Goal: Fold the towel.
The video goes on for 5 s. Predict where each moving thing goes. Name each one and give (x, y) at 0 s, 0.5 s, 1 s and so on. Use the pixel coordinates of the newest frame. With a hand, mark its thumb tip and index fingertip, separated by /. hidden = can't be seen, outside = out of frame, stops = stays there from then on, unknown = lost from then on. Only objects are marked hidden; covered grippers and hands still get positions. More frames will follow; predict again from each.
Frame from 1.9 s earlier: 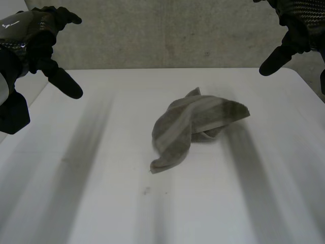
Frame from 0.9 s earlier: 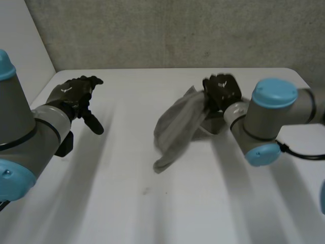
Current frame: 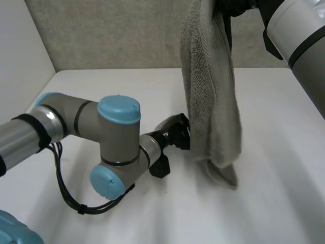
grey towel: (212, 91) (155, 109) (161, 145) (165, 128) (165, 128) (163, 127) (156, 124) (148, 116) (173, 131) (184, 137) (169, 69)
left robot hand: (196, 146)/(197, 135) (91, 97)/(96, 85) (108, 138)/(113, 131) (115, 126)/(110, 86) (103, 146)/(108, 118) (98, 147)/(108, 131) (104, 111)/(111, 103) (99, 80)/(106, 75) (101, 114)/(108, 108) (112, 122)/(117, 116) (94, 68)/(99, 59)
right robot hand: (221, 8)/(214, 0) (226, 58)/(220, 45) (222, 114)/(217, 104) (224, 111)/(217, 72) (226, 153)/(212, 113) (222, 176)/(206, 134) (205, 159)/(193, 116) (194, 128)/(188, 103) (219, 117)/(210, 102) (228, 107)/(218, 95) (218, 79)/(205, 63)

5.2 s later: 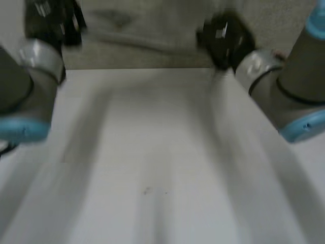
grey towel: (162, 25) (179, 128) (178, 134) (178, 133) (179, 132) (173, 102) (165, 65) (157, 28) (176, 116) (179, 133) (179, 133)
left robot hand: (79, 42)/(84, 30) (107, 156)/(117, 132) (114, 170)/(125, 140) (118, 166)/(127, 144) (123, 162)/(130, 147) (108, 117)/(115, 105) (90, 60)/(95, 53) (71, 4)/(76, 0) (85, 116)/(90, 105) (80, 134)/(86, 121) (81, 136)/(86, 123)
right robot hand: (216, 65)/(200, 47) (212, 145)/(198, 131) (213, 154)/(202, 138) (216, 149)/(207, 133) (219, 143)/(213, 129) (222, 117)/(213, 100) (225, 85)/(213, 66) (229, 53)/(212, 32) (228, 139)/(210, 110) (236, 185)/(228, 152) (232, 177)/(228, 155)

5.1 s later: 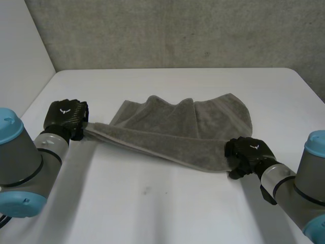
grey towel: (179, 133) (177, 137) (174, 117) (168, 35) (171, 97) (178, 126) (176, 126) (175, 127) (174, 127) (176, 160) (171, 148)
left robot hand: (81, 136)/(86, 124) (79, 151)/(86, 139) (77, 164)/(85, 151) outside (79, 118)/(84, 106) (72, 140)/(77, 128) (68, 140)/(73, 128) (69, 144)/(74, 132) (71, 148)/(76, 136) (60, 191)/(72, 177) (80, 140)/(89, 124)
right robot hand: (232, 175)/(227, 156) (252, 169)/(240, 153) (268, 165)/(250, 150) outside (253, 124)/(236, 100) (261, 158)/(245, 134) (264, 159)/(250, 140) (264, 154)/(252, 139) (263, 148)/(253, 137) (307, 188)/(292, 175) (268, 128)/(256, 115)

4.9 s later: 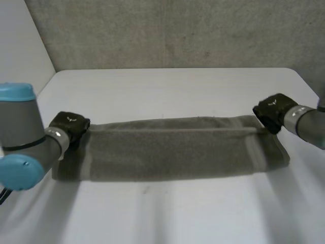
grey towel: (171, 150) (170, 140) (170, 142) (181, 144) (199, 146) (187, 148) (175, 148) (170, 150) (162, 154) (158, 156) (158, 155)
left robot hand: (77, 144)/(86, 130) (91, 121)/(99, 101) (82, 115)/(91, 72) (92, 132)/(100, 84) (94, 141)/(101, 91) (96, 145)/(102, 94) (123, 153)/(132, 105) (128, 150)/(137, 102) (106, 137)/(113, 84) (99, 133)/(104, 78) (114, 140)/(117, 88)
right robot hand: (272, 132)/(260, 121) (255, 112)/(242, 93) (262, 104)/(249, 65) (267, 132)/(251, 99) (258, 115)/(242, 88) (181, 146)/(167, 126) (187, 175)/(170, 145) (205, 172)/(184, 132) (175, 164)/(149, 121) (160, 159)/(134, 116) (168, 161)/(145, 121)

